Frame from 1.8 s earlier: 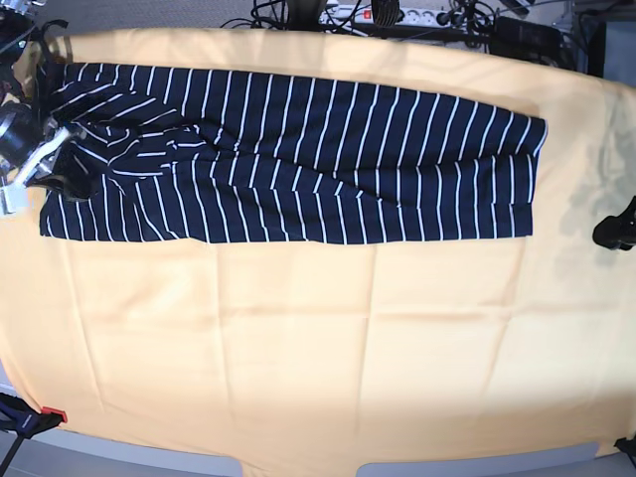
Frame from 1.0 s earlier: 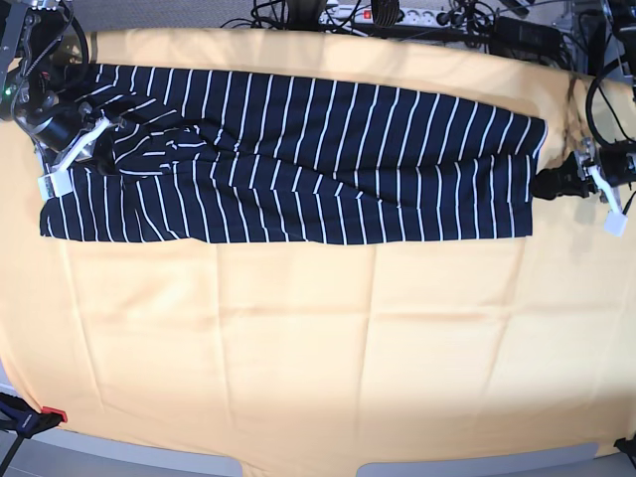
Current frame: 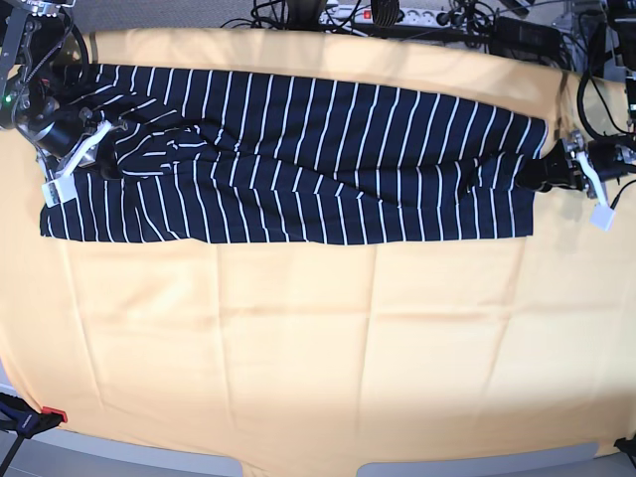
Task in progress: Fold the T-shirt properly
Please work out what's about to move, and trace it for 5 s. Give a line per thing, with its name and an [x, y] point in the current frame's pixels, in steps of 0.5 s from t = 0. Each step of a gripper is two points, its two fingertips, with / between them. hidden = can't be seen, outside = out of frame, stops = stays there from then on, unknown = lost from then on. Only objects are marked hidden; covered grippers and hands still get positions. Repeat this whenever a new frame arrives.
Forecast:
navy striped T-shirt: [289, 158] [289, 158] [289, 158] [289, 158] [289, 158] [291, 157] [295, 156] [287, 158] [254, 161] [227, 161] [214, 157]
robot's left gripper: [526, 178]/[515, 175] [552, 187]/[542, 187] [580, 211]/[567, 213] [545, 184]/[532, 184] [512, 180]/[501, 179] [489, 172]/[480, 167] [512, 168]/[510, 168] [506, 182]/[504, 182] [418, 200]/[416, 198] [326, 193]/[325, 191] [283, 178]/[279, 167]

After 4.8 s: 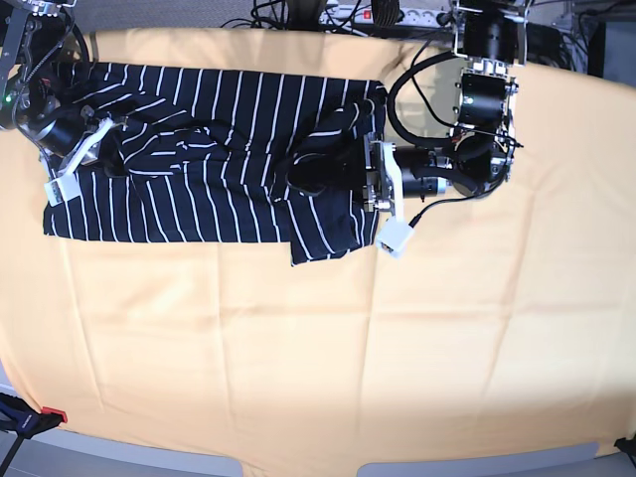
robot's left gripper: [295, 183]/[294, 180] [268, 168]/[262, 149] [319, 222]/[311, 209] [305, 157]/[300, 140] [310, 173]/[301, 156] [302, 168]/[302, 168] [315, 181]/[302, 160] [287, 156]/[274, 130] [268, 150]/[265, 143] [255, 128]/[253, 106] [306, 170]/[306, 169]
robot's right gripper: [128, 177]/[127, 177] [130, 175]/[126, 177] [130, 175]/[126, 177] [131, 176]/[127, 177] [131, 175]/[127, 177] [131, 176]/[127, 177] [133, 176]/[129, 177] [133, 176]/[129, 178] [133, 176]/[130, 177] [137, 175]/[127, 178] [130, 217]/[115, 224]

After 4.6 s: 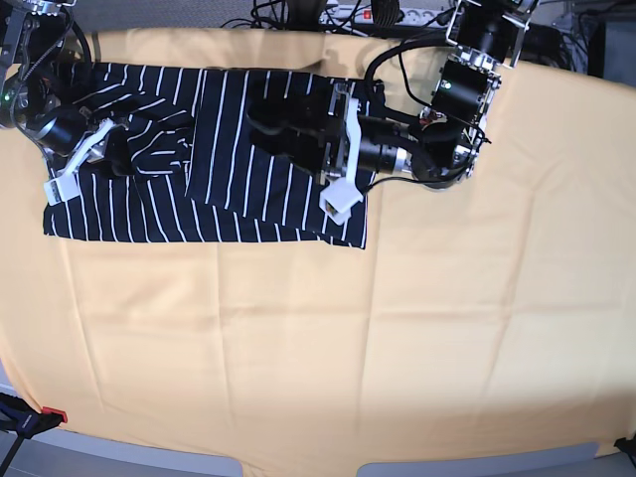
navy striped T-shirt: [211, 156] [211, 156] [211, 156] [211, 157] [205, 159] [178, 166] [181, 170] [227, 168] [262, 157] [280, 149] [281, 150]
robot's left gripper: [258, 138]/[255, 115] [312, 170]/[312, 169] [334, 171]/[334, 171] [338, 173]/[338, 173] [358, 207]/[358, 207] [407, 218]/[407, 218] [408, 198]/[408, 198] [407, 197]/[407, 197] [406, 198]/[406, 198] [411, 188]/[410, 188] [324, 116]/[324, 115]
robot's right gripper: [139, 175]/[126, 180] [102, 227]/[86, 234] [72, 171]/[52, 167] [105, 170]/[92, 165] [82, 173]/[79, 173] [19, 211]/[15, 212] [117, 197]/[112, 200] [249, 192]/[244, 197] [346, 174]/[314, 219] [247, 225]/[245, 227] [225, 269]/[224, 269]

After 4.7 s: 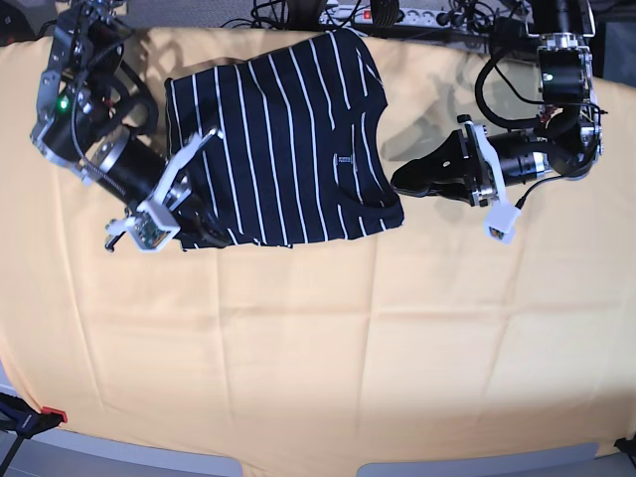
navy striped T-shirt: [282, 148] [280, 151] [279, 154] [276, 158] [286, 168] [292, 168] [295, 163] [299, 158] [303, 153] stops
robot's left gripper: [397, 185]/[397, 185] [299, 80]/[299, 80] [296, 67]/[296, 67] [308, 108]/[308, 107] [372, 215]/[372, 215] [397, 302]/[397, 302] [425, 318]/[425, 317] [427, 289]/[427, 289] [423, 263]/[422, 262] [437, 237]/[437, 236] [453, 135]/[452, 134]
robot's right gripper: [230, 243]/[229, 244] [232, 264]/[231, 265] [222, 228]/[221, 229] [215, 213]/[214, 214] [219, 157]/[218, 158] [206, 136]/[204, 137] [190, 135]/[189, 136] [253, 79]/[252, 80] [248, 83]/[247, 84] [161, 182]/[160, 182] [118, 108]/[117, 109]

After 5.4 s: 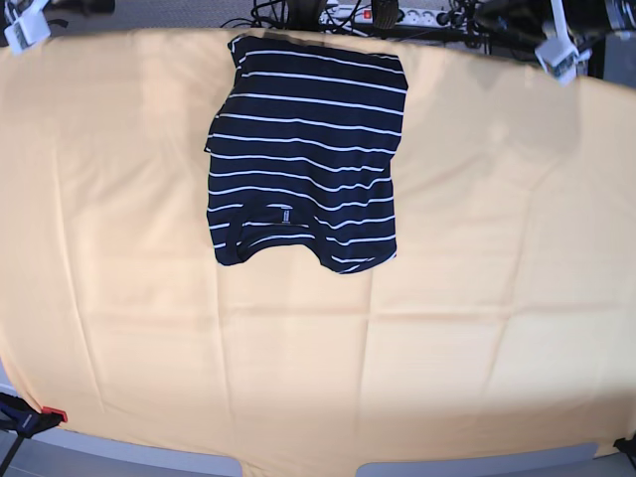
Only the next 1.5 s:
robot's left gripper: [479, 10]/[479, 9] outside outside outside
robot's right gripper: [114, 11]/[112, 12] outside outside outside

